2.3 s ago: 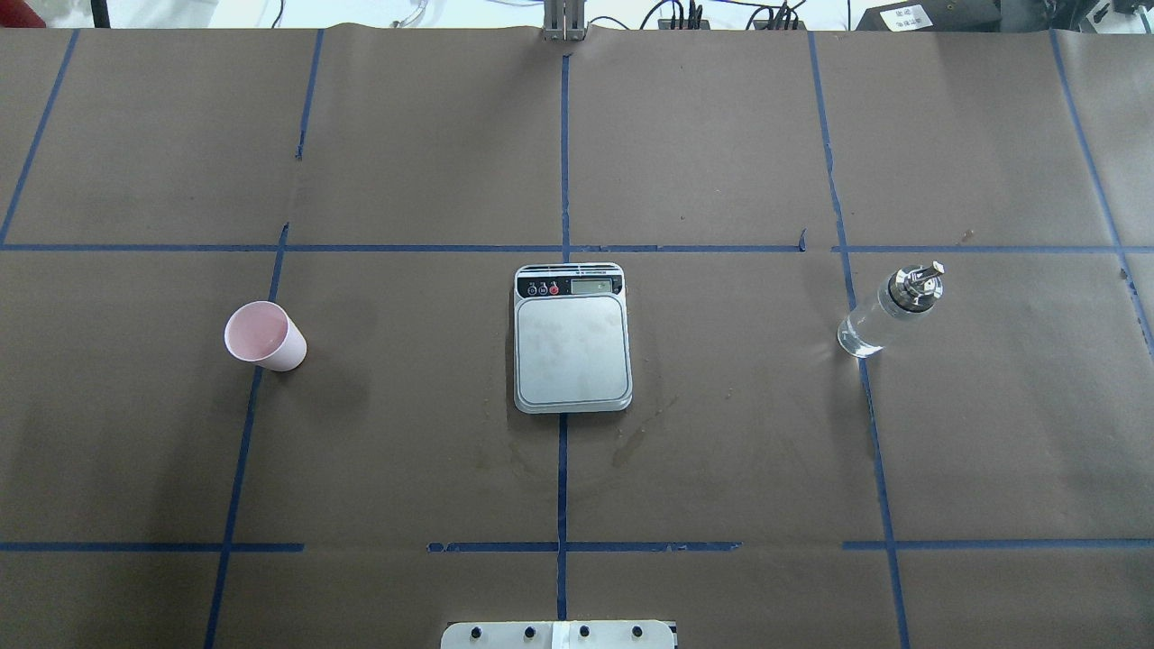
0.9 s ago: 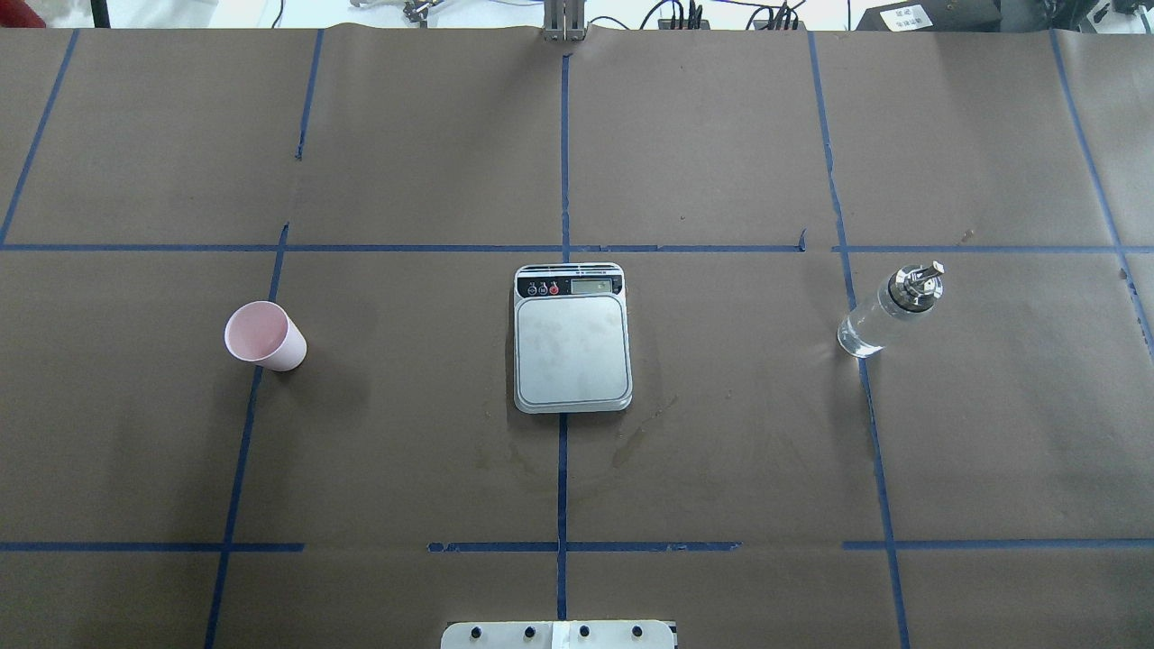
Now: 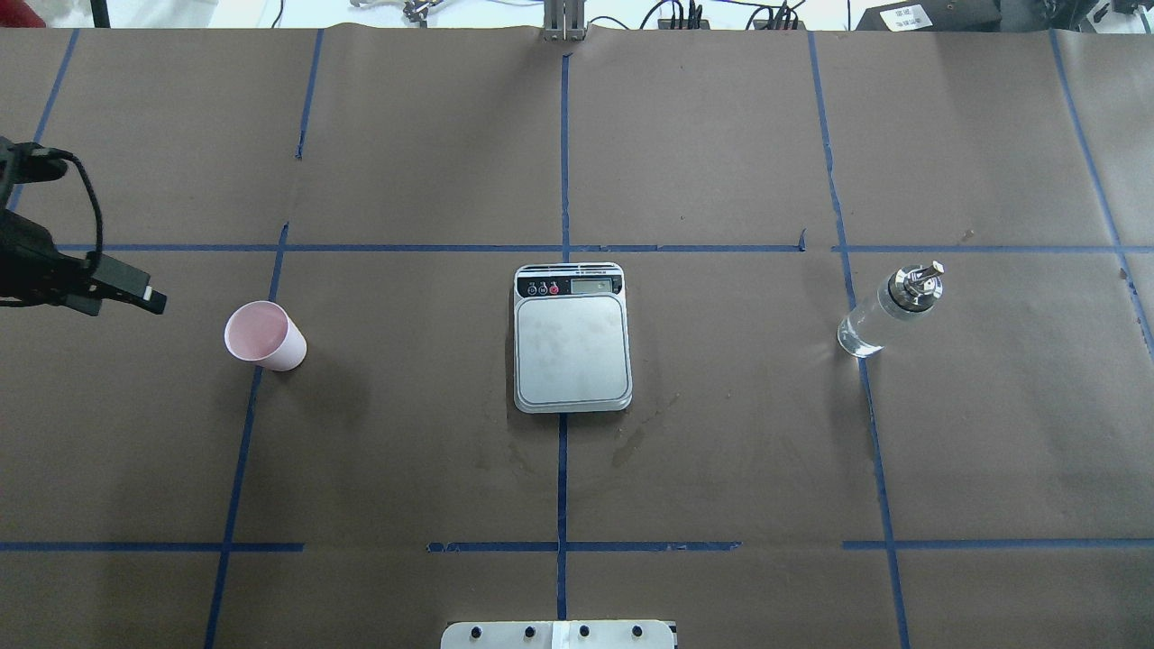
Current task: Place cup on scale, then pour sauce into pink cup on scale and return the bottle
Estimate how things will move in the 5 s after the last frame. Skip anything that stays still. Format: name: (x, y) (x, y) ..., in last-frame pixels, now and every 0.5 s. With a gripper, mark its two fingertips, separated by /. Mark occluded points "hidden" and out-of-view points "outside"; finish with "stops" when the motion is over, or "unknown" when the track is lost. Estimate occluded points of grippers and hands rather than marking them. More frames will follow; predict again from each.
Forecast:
pink cup: (267, 337) (267, 337) (267, 337) (270, 337) (383, 318) (495, 300) (563, 326) (573, 335) stops
robot's left gripper: (98, 308)/(159, 307) (196, 332)/(260, 329) (210, 342)/(265, 339) (236, 341)/(262, 340) (280, 320)/(283, 320) (461, 282)/(464, 281) (534, 337)/(537, 337) (543, 343)/(548, 342) (538, 332)/(551, 330) (515, 311)/(558, 301) (399, 245)/(453, 238)
robot's right gripper: outside outside outside outside outside outside outside outside outside outside (1088, 266)/(1144, 264)

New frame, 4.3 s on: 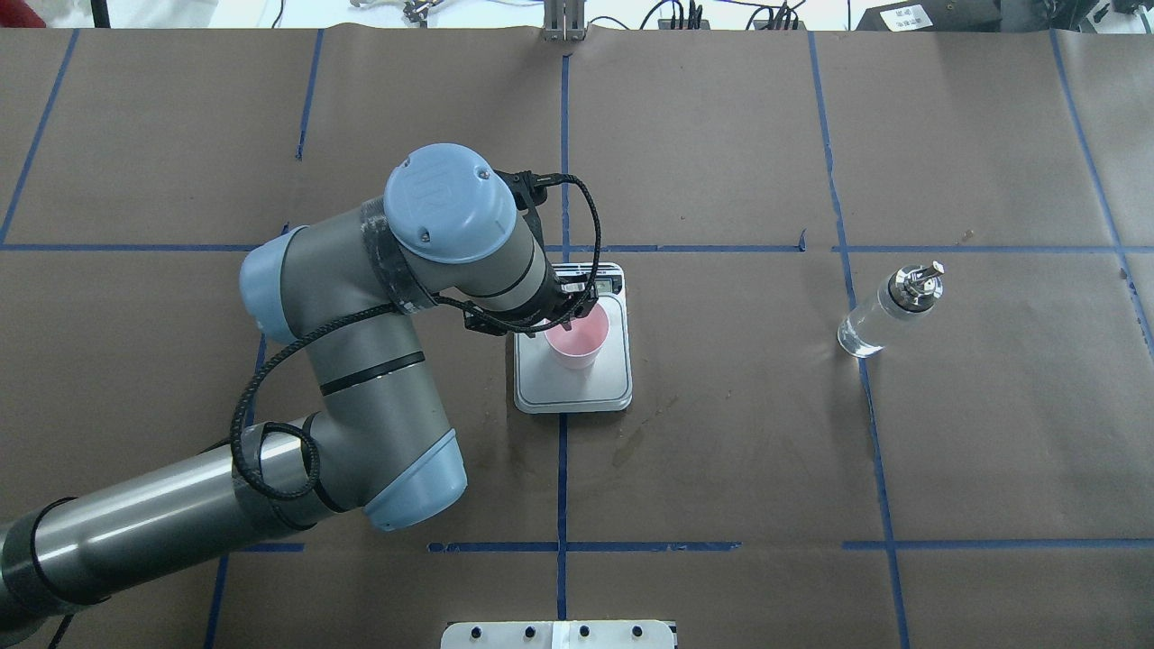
robot's left gripper: (533, 326)/(560, 321) (444, 263)/(496, 253) (365, 236)/(419, 230) (354, 227)/(409, 221) (291, 186)/(353, 188) (210, 171)/(279, 184) (190, 167)/(263, 183) (185, 167)/(263, 184) stops
robot's right gripper: outside (1137, 267)/outside (1010, 279)/(1061, 285) (940, 340)/(992, 337) (856, 397)/(917, 389) (856, 381)/(922, 376) (871, 356)/(938, 355) (864, 346)/(932, 345) (855, 346)/(924, 342) (846, 346)/(914, 342) (853, 337)/(922, 333)

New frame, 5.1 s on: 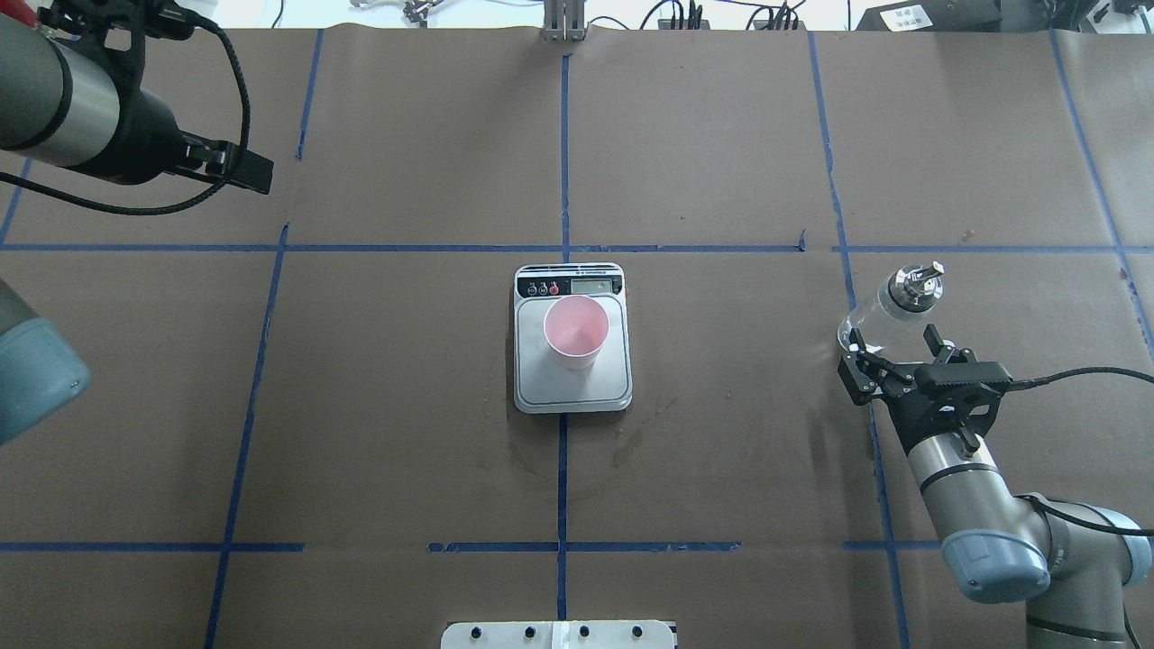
clear bottle with metal spout: (889, 312) (889, 312) (889, 312) (889, 312) (889, 310) (884, 302) (838, 284) (791, 267) (759, 265) (733, 269) (707, 274)
robot's left gripper: (178, 165)/(263, 183) (178, 165)/(263, 183) (178, 164)/(263, 183) (178, 164)/(263, 182) (177, 165)/(262, 184) (177, 167)/(262, 185) (177, 168)/(262, 186) (172, 171)/(257, 189) (165, 179)/(249, 198) (160, 182)/(245, 201) (156, 184)/(240, 205)
robot's right gripper: (852, 332)/(921, 329) (841, 318)/(909, 316) (840, 316)/(907, 315) (833, 314)/(898, 313) (836, 313)/(900, 312) (842, 300)/(889, 298) (807, 268)/(859, 260) (761, 261)/(815, 250) (711, 277)/(763, 257) (701, 270)/(744, 244) (703, 274)/(738, 245)

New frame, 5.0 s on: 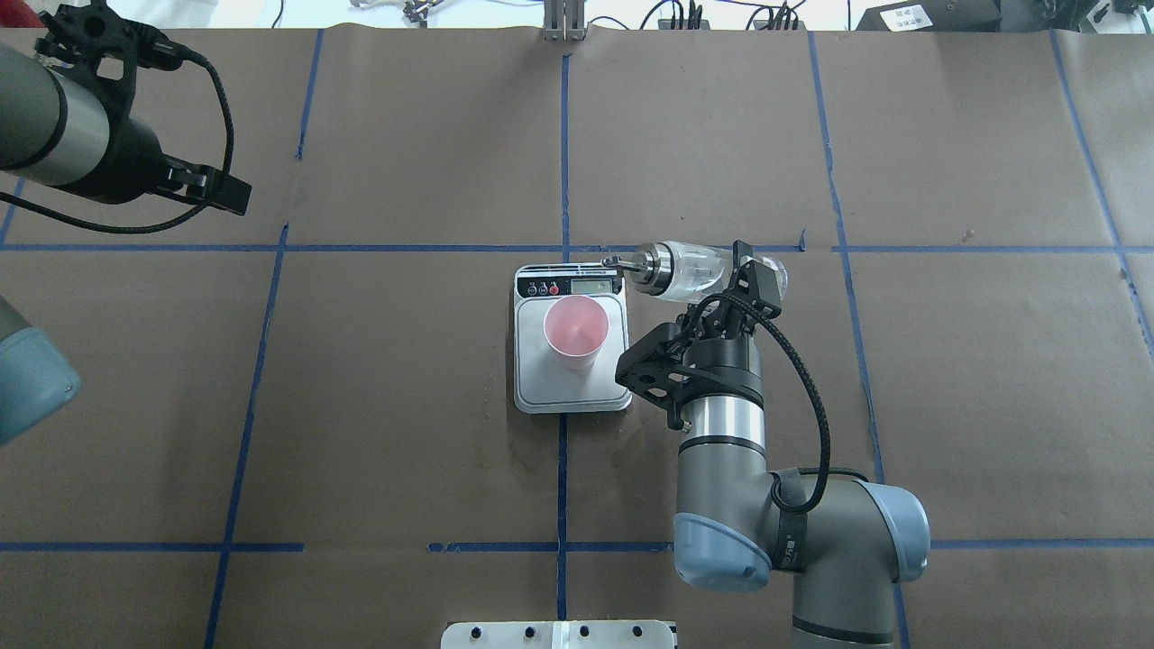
clear bottle with metal spout: (707, 274) (710, 273) (713, 273) (716, 272) (719, 269) (720, 267) (721, 265) (728, 268) (717, 287) (721, 306) (817, 315)
robot's right gripper: (703, 274)/(738, 245) (707, 278)/(737, 251) (715, 272)/(737, 243) (725, 264)/(736, 234) (731, 258)/(736, 229) (734, 255)/(735, 227) (736, 252)/(734, 224) (737, 253)/(745, 225) (719, 281)/(754, 257) (690, 299)/(743, 291) (767, 307)/(816, 307)

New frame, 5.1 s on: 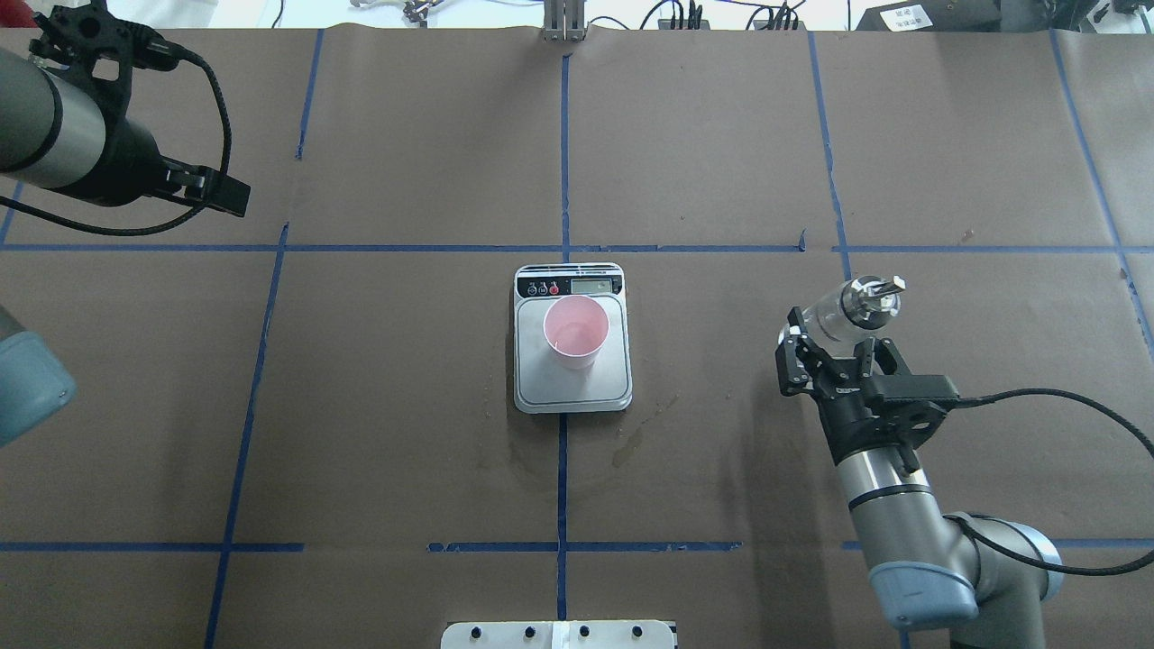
clear bottle with metal spout: (847, 317) (899, 331) (889, 339) (864, 340) stops
robot's left gripper: (155, 187)/(239, 207) (154, 186)/(239, 205) (153, 184)/(238, 204) (151, 184)/(237, 204) (151, 184)/(237, 204) (151, 184)/(237, 203) (151, 185)/(237, 203) (150, 187)/(236, 206) (119, 198)/(203, 221) (6, 167)/(83, 197) outside
robot's right gripper: (799, 311)/(847, 312) (848, 324)/(894, 325) (832, 331)/(877, 332) (820, 330)/(871, 332) (816, 338)/(883, 337) (811, 374)/(879, 369) (837, 421)/(903, 412) (974, 417)/(1034, 405) (1026, 359)/(1088, 346) (1046, 241)/(1108, 233) (1149, 211)/outside

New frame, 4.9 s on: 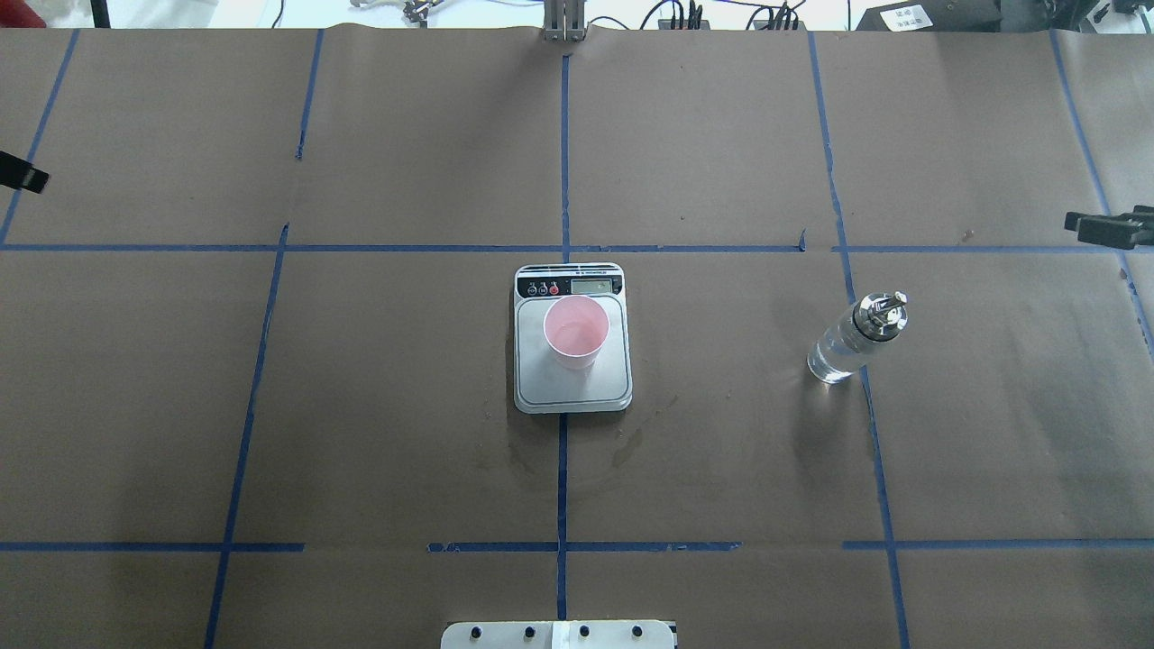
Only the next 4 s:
robot's right gripper: (1121, 208)/outside outside outside outside stops

